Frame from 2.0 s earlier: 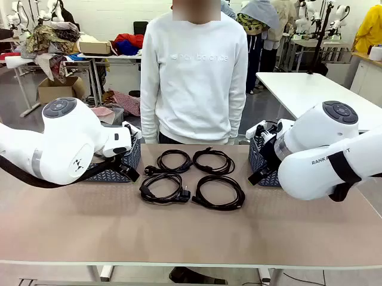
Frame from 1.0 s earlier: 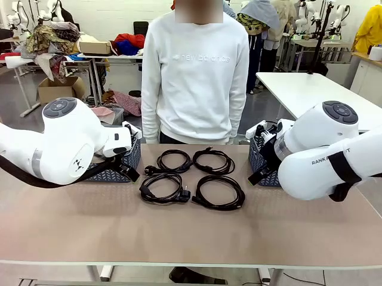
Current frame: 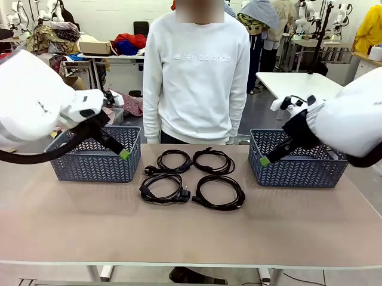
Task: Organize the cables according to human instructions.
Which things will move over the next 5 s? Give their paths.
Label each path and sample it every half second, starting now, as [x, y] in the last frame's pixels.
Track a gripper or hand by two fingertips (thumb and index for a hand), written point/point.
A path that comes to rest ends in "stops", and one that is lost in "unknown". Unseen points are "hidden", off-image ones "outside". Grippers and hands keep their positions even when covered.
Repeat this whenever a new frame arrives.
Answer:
hand on the right: outside outside outside outside [253, 131]/[258, 137] [265, 124]/[273, 131] [283, 124]/[295, 133] [279, 123]/[291, 134] [282, 117]/[295, 129] [285, 117]/[296, 129] outside
robot's left gripper: [127, 158]/[112, 146] [119, 139]/[107, 132] [117, 135]/[104, 129] stops
robot's right gripper: [277, 152]/[262, 162] [287, 141]/[275, 148] [293, 138]/[282, 143] [293, 139]/[281, 144] [294, 139]/[282, 144] [294, 139]/[282, 144] [293, 139]/[281, 144] [293, 139]/[281, 144] [283, 142]/[271, 149] [255, 155]/[247, 167] [245, 163]/[239, 180]

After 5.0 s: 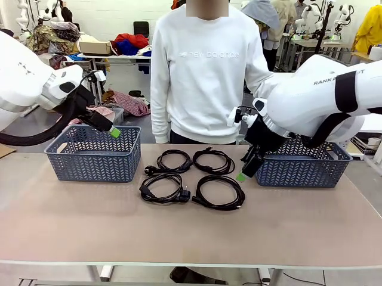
robot's right gripper: [245, 163]/[239, 180] [245, 163]/[239, 180] [239, 173]/[234, 191] [227, 188]/[223, 207] [222, 196]/[219, 215] [221, 200]/[219, 220] [220, 203]/[217, 223] [219, 204]/[217, 223] [217, 206]/[214, 225] [217, 209]/[215, 223] [216, 213]/[215, 216]

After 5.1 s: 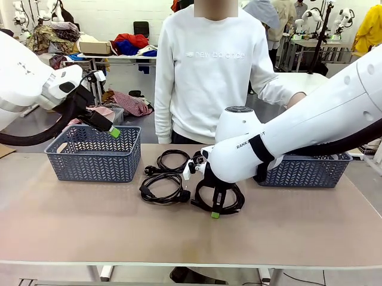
coiled black cable: [218, 196] [221, 197] [226, 194] [228, 178] [253, 153] [278, 133] [277, 134] [281, 132] [285, 131] stops
hand on the right: [288, 118]/[300, 129] [288, 119]/[300, 130] [288, 119]/[299, 130] outside [275, 126]/[281, 130] outside outside outside outside outside outside
robot's right gripper: [216, 213]/[215, 215] [218, 212]/[217, 214] [222, 208]/[221, 210] [227, 195]/[227, 198] [261, 164]/[262, 166] [283, 146]/[284, 148] [282, 146]/[283, 148] [285, 145]/[285, 147] [292, 141]/[293, 143] stops

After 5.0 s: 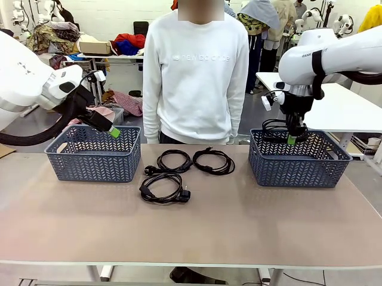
coiled black cable: [285, 132] [284, 136] [285, 147] [285, 159] [285, 164] stops
robot's right gripper: [290, 142]/[291, 143] [289, 146]/[290, 147] [289, 144]/[293, 151] [289, 140]/[295, 150] [290, 139]/[296, 150] [289, 140]/[295, 151] [290, 142]/[291, 153] [286, 144]/[283, 158] [277, 158]/[272, 175] [275, 163]/[271, 181] [275, 162]/[271, 180]

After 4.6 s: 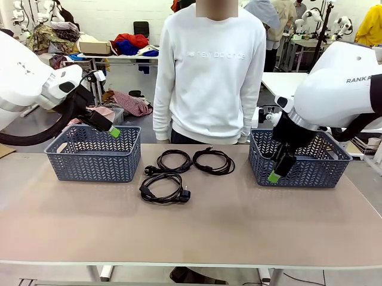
hand on the left: outside outside [99, 117]/[90, 127] [100, 119]/[91, 130] [98, 118]/[89, 129] [96, 119]/[87, 129] [94, 119]/[85, 130] stops
robot's left gripper: [117, 135]/[104, 129] [117, 135]/[104, 129] [117, 135]/[104, 129] [117, 135]/[104, 129] [117, 135]/[104, 129] [135, 152]/[127, 141] [147, 172]/[149, 157] [147, 177]/[151, 161] [147, 177]/[151, 161] [147, 190]/[154, 174] [149, 203]/[157, 186]

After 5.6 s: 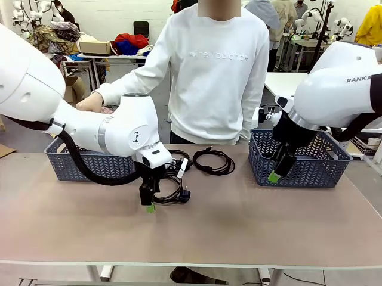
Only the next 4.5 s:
coiled black power cable with plug: [164, 188] [164, 188] [164, 188] [164, 188] [164, 188] [162, 191] [163, 192] [162, 171] [162, 151] [161, 138]
hand on the left: [91, 120]/[84, 131] [92, 120]/[84, 131] [93, 120]/[85, 131] [93, 120]/[85, 131] [94, 122]/[86, 132] [95, 122]/[87, 133] [98, 116]/[90, 126] outside outside outside
robot's left gripper: [152, 211]/[158, 193] [156, 211]/[162, 194] [157, 213]/[163, 196] [158, 214]/[164, 197] [158, 212]/[162, 201] [160, 207]/[160, 205] [160, 206]/[161, 203] [166, 191]/[167, 188] [164, 162]/[164, 159] [160, 147]/[160, 145]

